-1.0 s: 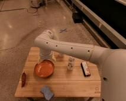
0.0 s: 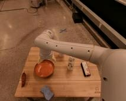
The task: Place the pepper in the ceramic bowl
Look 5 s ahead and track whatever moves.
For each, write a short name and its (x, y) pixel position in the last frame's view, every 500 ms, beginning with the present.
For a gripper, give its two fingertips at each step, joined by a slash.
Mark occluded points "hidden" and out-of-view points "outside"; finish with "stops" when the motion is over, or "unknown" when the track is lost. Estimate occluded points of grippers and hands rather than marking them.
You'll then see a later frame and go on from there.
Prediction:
robot's right gripper: (53, 62)/(38, 64) (53, 62)/(38, 64) (53, 62)/(38, 64) (53, 62)/(38, 64) (47, 64)/(31, 67) (36, 66)/(21, 70) (31, 71)/(15, 76) (28, 74)/(13, 80) (28, 75)/(14, 82) (28, 77)/(17, 82) (24, 78)/(21, 80)

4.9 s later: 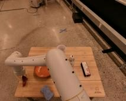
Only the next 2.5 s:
dark red chili pepper: (24, 80) (26, 73) (27, 66) (34, 66) (41, 65) (45, 65)
robot's right gripper: (25, 78)/(20, 81) (22, 76)/(21, 76) (27, 66)/(27, 66) (39, 63)/(35, 64) (48, 63)/(37, 65) (51, 63)/(38, 64)

